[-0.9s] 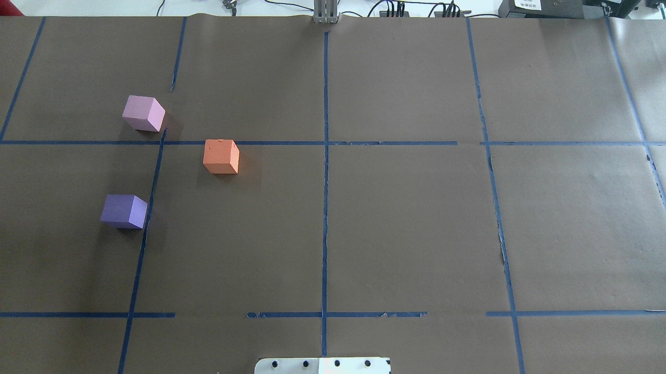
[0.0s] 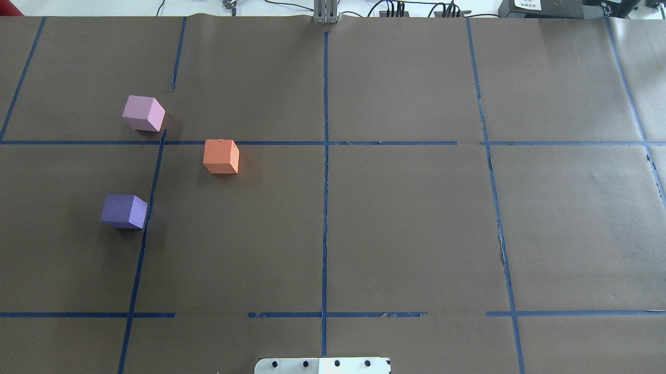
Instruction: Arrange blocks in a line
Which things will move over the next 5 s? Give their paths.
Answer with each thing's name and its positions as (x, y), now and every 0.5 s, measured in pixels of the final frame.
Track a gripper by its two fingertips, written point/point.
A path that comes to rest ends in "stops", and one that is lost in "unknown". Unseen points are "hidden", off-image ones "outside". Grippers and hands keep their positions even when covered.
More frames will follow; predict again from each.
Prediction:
orange block: (221, 156) (221, 156) (221, 156) (221, 156) (221, 156) (159, 148) (144, 149) (135, 151) stops
robot's left gripper: outside (117, 110)/(153, 110) (199, 142)/(236, 139) (202, 153)/(238, 150) (209, 164)/(235, 162) (154, 153)/(176, 153) (110, 163)/(133, 164) (122, 158)/(145, 158) (113, 158)/(150, 158) (51, 118)/(92, 121) outside

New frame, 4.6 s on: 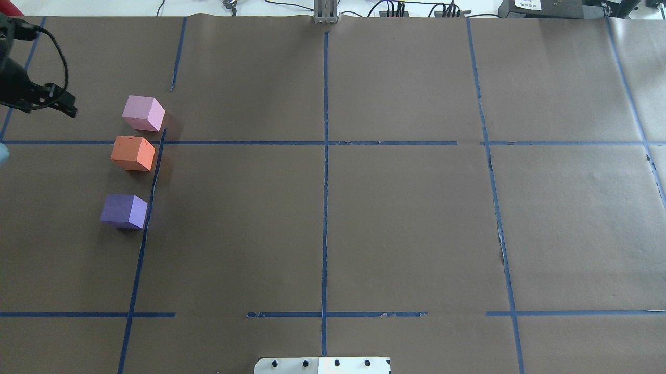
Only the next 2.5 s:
robot's left gripper: (29, 110)/(71, 115) outside outside stops

